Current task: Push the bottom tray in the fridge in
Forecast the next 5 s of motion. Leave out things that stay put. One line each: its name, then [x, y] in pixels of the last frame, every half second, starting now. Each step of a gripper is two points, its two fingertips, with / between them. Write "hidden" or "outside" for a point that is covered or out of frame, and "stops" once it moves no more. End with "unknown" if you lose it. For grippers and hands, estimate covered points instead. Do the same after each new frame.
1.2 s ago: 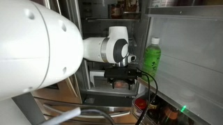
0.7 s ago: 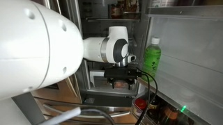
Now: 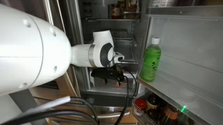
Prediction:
clear plastic fridge tray: [113, 80] [113, 80] [113, 80] [113, 80] [113, 79] [114, 78] [114, 77] [114, 74] [115, 71] stops
gripper: [120, 85]/[108, 83] [115, 85]/[103, 83] [114, 84]/[102, 82] [117, 80]/[105, 79] [117, 79]/[106, 78] [116, 79]/[106, 79] [117, 77]/[107, 77] [117, 74]/[108, 75] [117, 71]/[108, 71] [117, 69]/[108, 69] [119, 65]/[109, 65]

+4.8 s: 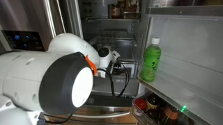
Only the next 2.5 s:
gripper: [118, 67]/[109, 68] [118, 62]/[109, 62] [119, 62]/[108, 61] [118, 62]/[106, 61] [119, 62]/[106, 60] [118, 61]/[105, 59]

